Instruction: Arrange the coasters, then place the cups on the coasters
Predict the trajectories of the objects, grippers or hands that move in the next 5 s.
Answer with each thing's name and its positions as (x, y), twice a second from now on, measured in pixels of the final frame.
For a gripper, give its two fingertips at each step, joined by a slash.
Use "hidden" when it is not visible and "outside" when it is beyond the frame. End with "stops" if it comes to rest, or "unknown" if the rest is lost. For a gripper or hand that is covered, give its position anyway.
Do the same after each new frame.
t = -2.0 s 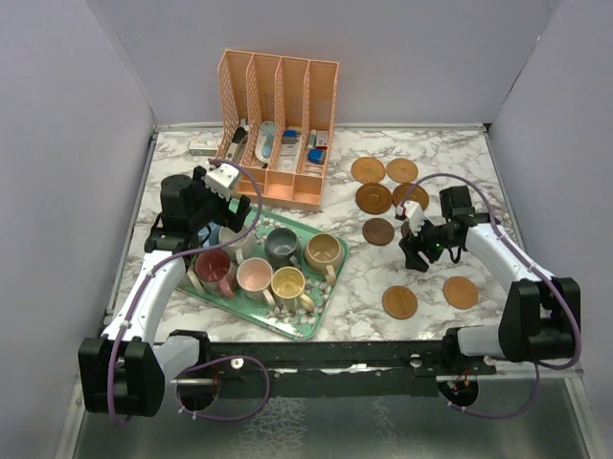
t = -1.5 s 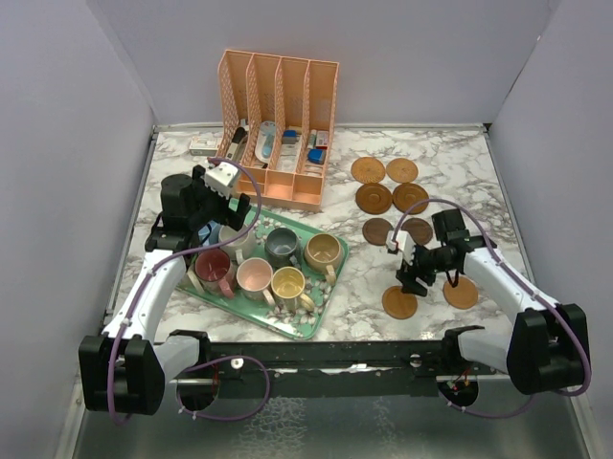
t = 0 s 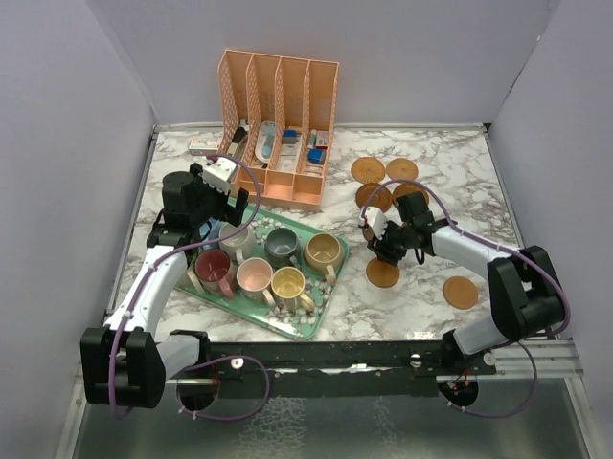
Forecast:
light wooden coaster: (461, 293) (461, 293) (461, 293) (461, 293) (461, 293) (461, 293) (461, 293) (461, 293) (454, 290) (449, 288) (449, 288)
robot's right gripper: (379, 257)/(384, 243) (381, 253)/(387, 239) (381, 252)/(387, 238) (381, 252)/(387, 238) (379, 249)/(386, 234) (407, 250)/(416, 235) (451, 275)/(463, 262) (456, 285)/(467, 272) (442, 280)/(452, 269) (425, 274)/(433, 263) (426, 257)/(438, 244)

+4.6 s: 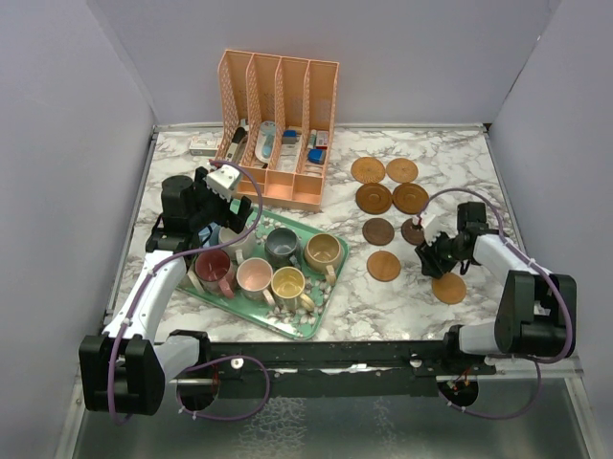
light wooden coaster: (449, 288) (449, 288) (449, 288) (449, 288) (444, 286) (433, 280) (426, 274) (426, 273) (426, 273) (425, 272) (424, 268)
robot's right gripper: (422, 271)/(431, 261) (430, 261)/(443, 247) (439, 287)/(457, 266) (438, 290)/(452, 272) (432, 286)/(446, 270) (419, 275)/(432, 260) (416, 262)/(430, 249) (421, 266)/(435, 252) (423, 262)/(437, 249) (421, 257)/(436, 245) (420, 254)/(435, 242)

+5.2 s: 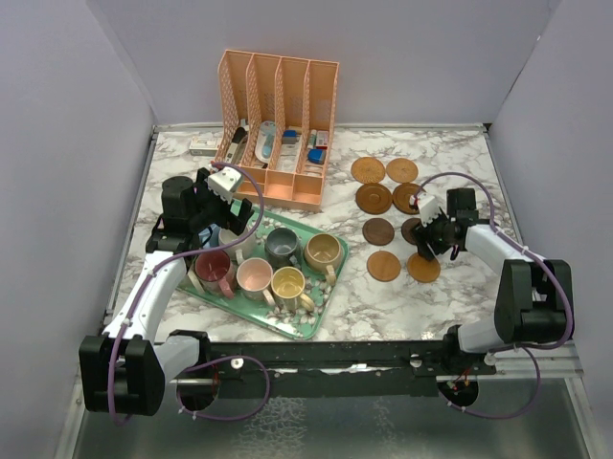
robot's left gripper: (227, 189)/(254, 210) (227, 189)/(254, 210) (227, 189)/(254, 210) (227, 189)/(254, 210) (227, 189)/(254, 210) (226, 189)/(253, 209) (205, 179)/(237, 196) (208, 193)/(237, 213) (205, 200)/(234, 219) (181, 201)/(213, 217) (161, 214)/(188, 228)
robot's right gripper: (420, 252)/(435, 240) (420, 251)/(435, 239) (420, 250)/(435, 238) (420, 250)/(434, 238) (420, 251)/(435, 239) (419, 228)/(437, 217) (415, 206)/(438, 196) (409, 213)/(436, 200) (406, 211)/(432, 196) stops

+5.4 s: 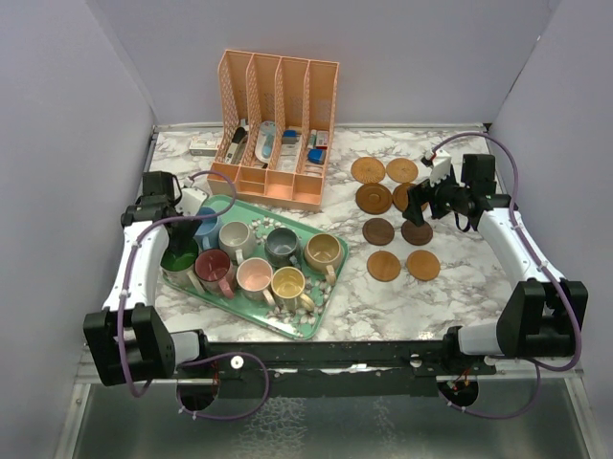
cream mug with green interior: (183, 264) (183, 264) (183, 258) (161, 232) (220, 187) (298, 187) (345, 191) (359, 192) (364, 195) (365, 198) (374, 206)
robot's left gripper: (158, 239)/(177, 249) (163, 248)/(172, 252) (165, 245)/(168, 246) (143, 214)/(145, 216) (207, 162)/(209, 165) (297, 168)/(299, 170) (337, 170)/(338, 173) (349, 173)/(350, 175) (352, 175)/(353, 177) (354, 175)/(356, 177) (360, 174)/(367, 181)
robot's right gripper: (404, 214)/(429, 198) (403, 215)/(428, 199) (402, 218)/(427, 202) (400, 218)/(424, 203) (389, 206)/(408, 188) (378, 212)/(387, 188) (369, 191)/(381, 176) (372, 180)/(383, 174) (375, 179)/(383, 176) (378, 180)/(382, 178) (389, 189)/(393, 188)

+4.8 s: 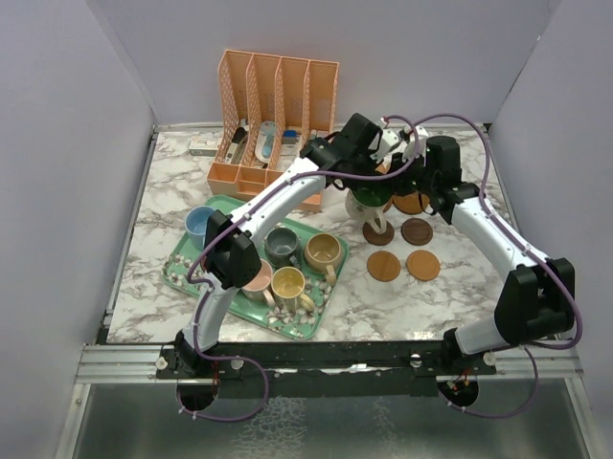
cream mug with green interior: (369, 201) (382, 214) (395, 189) (415, 178) (429, 171) (431, 170) (431, 170) (430, 168) (429, 167) (429, 161) (428, 152)
robot's left gripper: (356, 178)/(360, 182) (359, 158)/(372, 172) (322, 143)/(346, 166) (311, 141)/(338, 165) (310, 138)/(337, 162) (311, 142)/(337, 166) (312, 142)/(338, 167) (312, 145)/(337, 170) stops
robot's right gripper: (382, 180)/(386, 179) (397, 197)/(400, 196) (410, 174)/(413, 173) (422, 152)/(424, 152) (427, 141)/(428, 141) (451, 141)/(460, 142) (440, 158)/(450, 159) (443, 159)/(448, 159) (444, 159)/(446, 159) (446, 150)/(448, 150) (445, 141)/(448, 141)

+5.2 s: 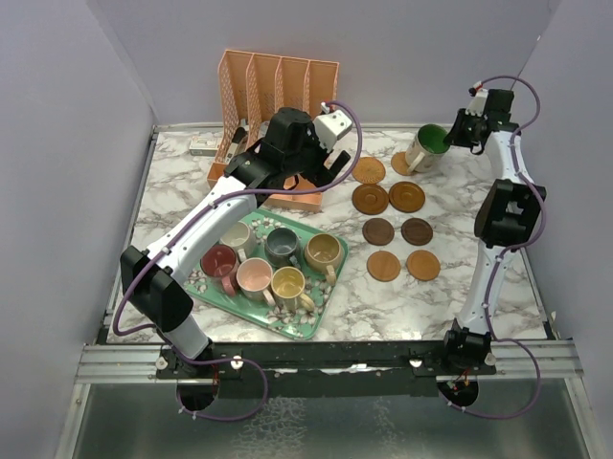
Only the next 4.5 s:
cream mug with green interior: (427, 148) (423, 140) (420, 142) (417, 145) (414, 148) (407, 150) stops
robot's right gripper: (444, 140)/(446, 140) (440, 131)/(442, 131) (429, 135)/(431, 135) (430, 137)/(432, 137) (426, 137)/(428, 138) (420, 139)/(422, 139) stops

